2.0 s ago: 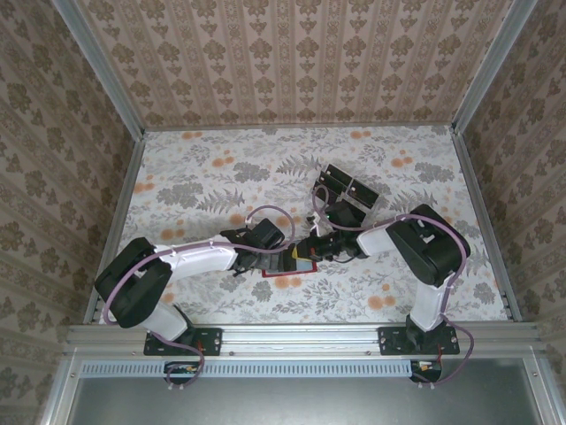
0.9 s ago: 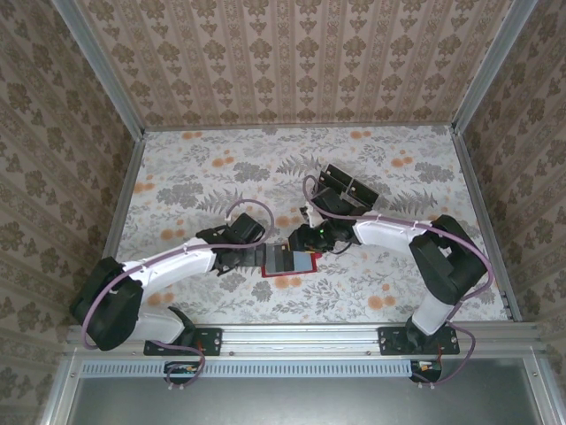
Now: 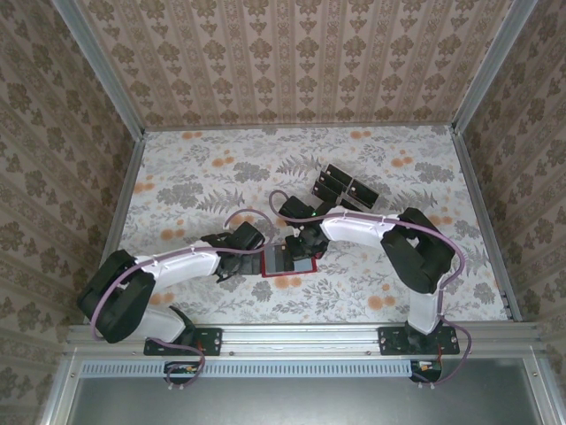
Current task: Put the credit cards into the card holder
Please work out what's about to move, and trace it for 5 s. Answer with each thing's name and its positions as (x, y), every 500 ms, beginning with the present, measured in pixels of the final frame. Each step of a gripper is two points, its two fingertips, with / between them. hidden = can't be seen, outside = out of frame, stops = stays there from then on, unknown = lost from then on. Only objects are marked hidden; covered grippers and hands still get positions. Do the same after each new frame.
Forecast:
black credit card: (285, 259) (281, 259) (273, 259) (275, 260) (281, 259) (281, 259) (281, 259) (281, 259) stops
robot's left gripper: (220, 262)/(251, 263) (223, 263)/(254, 263) (223, 263)/(254, 263) (223, 263)/(254, 263) (222, 262)/(252, 262) (224, 258)/(255, 258) (226, 258)/(257, 258) (227, 258)/(258, 258) (227, 258)/(258, 258) (225, 254)/(255, 255) (230, 249)/(261, 249)
robot's right gripper: (297, 256)/(299, 256) (292, 258)/(293, 258) (283, 258)/(285, 257) (278, 258)/(281, 257) (293, 258)/(296, 257) (289, 249)/(291, 249) (290, 253)/(291, 253) (290, 256)/(291, 256) (286, 261)/(286, 261) (283, 255)/(290, 254) (287, 247)/(301, 245)

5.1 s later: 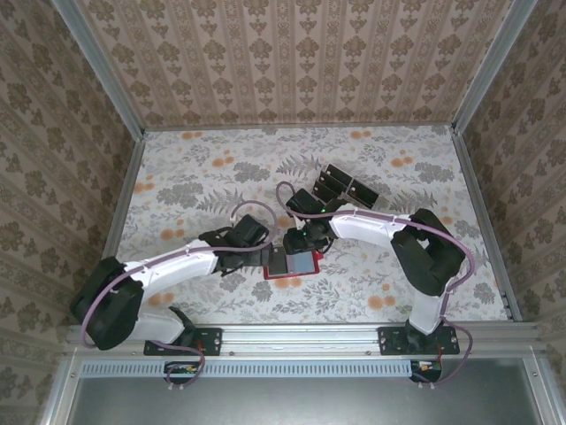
robot's left gripper: (233, 251)/(264, 252) (236, 256)/(267, 257) (225, 258)/(256, 258) (222, 263)/(253, 262) (223, 262)/(254, 262) (224, 262)/(254, 262) (221, 260)/(252, 259) (213, 251)/(244, 247) (231, 253)/(262, 254) (243, 259)/(274, 262) (251, 258)/(282, 262)
robot's right gripper: (290, 249)/(303, 246) (293, 249)/(306, 246) (294, 257)/(294, 257) (289, 261)/(290, 261) (287, 264)/(288, 263) (281, 265)/(282, 264) (280, 264)/(281, 264) (285, 251)/(295, 249) (289, 252)/(300, 249) (282, 254)/(294, 252) (278, 253)/(290, 253)

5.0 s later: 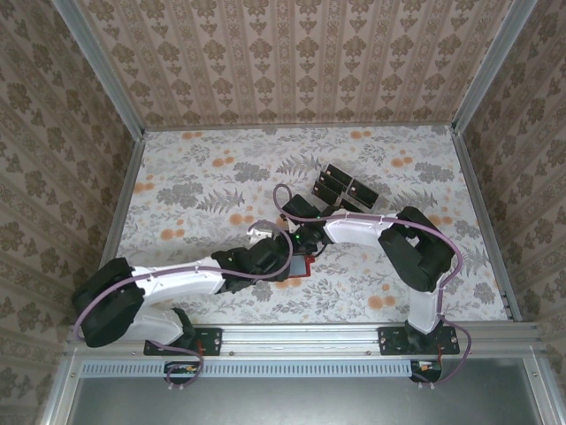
robot's left gripper: (251, 258)/(282, 263) (253, 259)/(284, 264) (252, 261)/(282, 265) (252, 261)/(282, 265) (251, 261)/(281, 264) (240, 256)/(271, 258) (220, 255)/(252, 252) (216, 257)/(247, 253) (219, 259)/(250, 256) (229, 257)/(259, 257) (231, 257)/(261, 258)
robot's right gripper: (278, 253)/(290, 253) (278, 253)/(290, 253) (283, 254)/(297, 254) (285, 254)/(299, 255) (280, 254)/(294, 256) (277, 254)/(291, 256) (259, 250)/(273, 252) (254, 256)/(269, 257) (258, 239)/(272, 240) (274, 261)/(281, 261) (280, 269)/(284, 269)

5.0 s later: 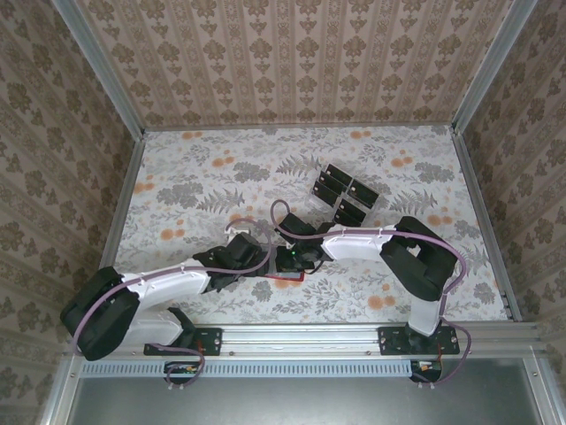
black credit card: (351, 212) (351, 212) (351, 212) (351, 212) (351, 212) (351, 212) (351, 212) (351, 212) (350, 212) (343, 208) (334, 205)
robot's left gripper: (231, 257)/(261, 258) (229, 258)/(259, 259) (228, 257)/(258, 257) (221, 238)/(253, 236) (213, 235)/(244, 231) (212, 235)/(244, 231) (212, 236)/(244, 231) (212, 236)/(244, 231) (213, 236)/(245, 231) stops
robot's right gripper: (280, 269)/(284, 269) (283, 265)/(287, 265) (281, 252)/(290, 251) (323, 211)/(336, 208) (339, 217)/(351, 211) (341, 217)/(352, 210) (342, 223)/(352, 218) (343, 223)/(349, 219) (344, 221)/(349, 218) (345, 220)/(346, 220) (335, 204)/(336, 204)

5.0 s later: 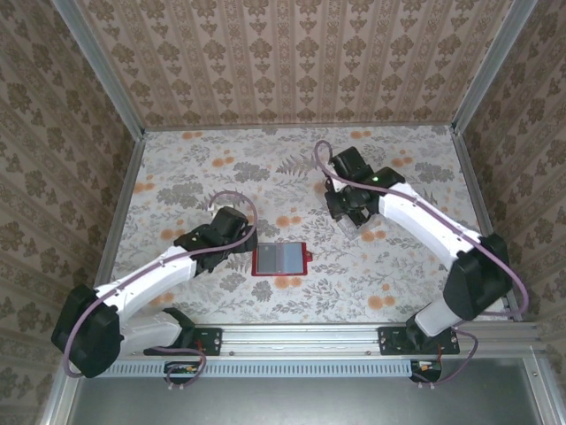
black credit card: (334, 205) (287, 245) (287, 253) (289, 255) (290, 256) (290, 257) (289, 254) (286, 250) (282, 252) stops
robot's left gripper: (216, 235)/(248, 233) (221, 241)/(253, 242) (221, 244)/(252, 245) (231, 247)/(262, 251) (237, 251)/(267, 257) (233, 254)/(263, 259) (231, 255)/(261, 259) stops
robot's right gripper: (334, 204)/(335, 204) (291, 243)/(292, 243) (290, 251)/(291, 251) (295, 253)/(296, 253) (296, 254)/(297, 254) (296, 254)/(297, 254) (297, 250)/(298, 251) (288, 245)/(288, 245) (287, 249)/(287, 249) stops

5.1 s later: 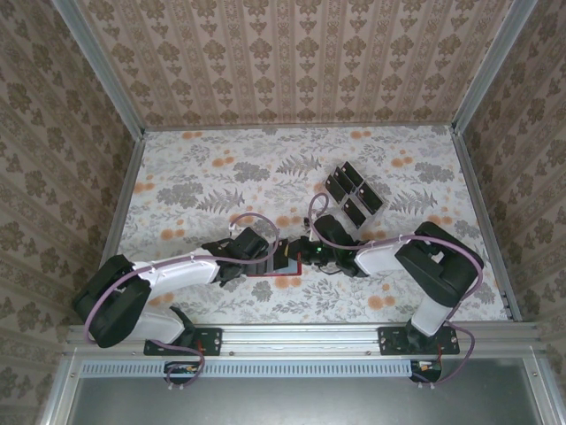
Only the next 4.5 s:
black credit card: (280, 254) (279, 252) (279, 253) (278, 255) (279, 257) (278, 259) (275, 259) (270, 259) stops
robot's left gripper: (227, 257)/(258, 259) (227, 257)/(258, 259) (227, 257)/(258, 259) (227, 257)/(258, 260) (227, 257)/(258, 260) (227, 257)/(258, 260) (227, 257)/(258, 259) (227, 257)/(258, 259) (211, 254)/(243, 253) (207, 260)/(238, 258)
robot's right gripper: (286, 252)/(286, 252) (285, 250)/(285, 250) (284, 252)/(284, 252) (284, 254)/(284, 254) (285, 256)/(286, 257) (285, 258)/(286, 258) (282, 258)/(283, 258) (276, 257)/(276, 258) (271, 255)/(281, 258) (276, 250)/(278, 250)

